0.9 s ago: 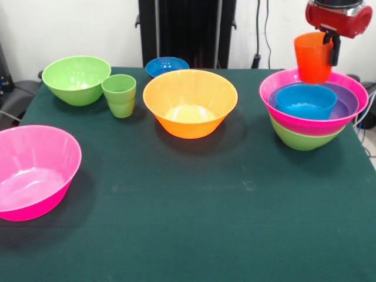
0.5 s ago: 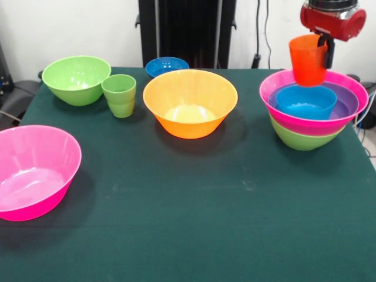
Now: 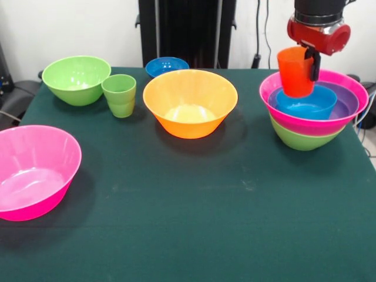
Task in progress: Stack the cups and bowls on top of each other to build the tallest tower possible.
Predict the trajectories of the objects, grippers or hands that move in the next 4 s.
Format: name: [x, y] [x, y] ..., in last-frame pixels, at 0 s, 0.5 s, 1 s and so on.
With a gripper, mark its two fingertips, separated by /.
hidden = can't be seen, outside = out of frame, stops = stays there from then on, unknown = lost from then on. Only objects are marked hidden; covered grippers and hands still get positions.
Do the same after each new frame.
orange cup: [296, 72] [298, 74] [298, 73] [296, 90] [296, 93] stops
gripper: [312, 80]/[312, 80] [313, 82]/[313, 82] [312, 79]/[312, 79] [324, 82]/[308, 75] [326, 84]/[310, 76] [324, 81]/[308, 73] [302, 60]/[287, 52] [277, 43]/[262, 34] [232, 45]/[218, 36]

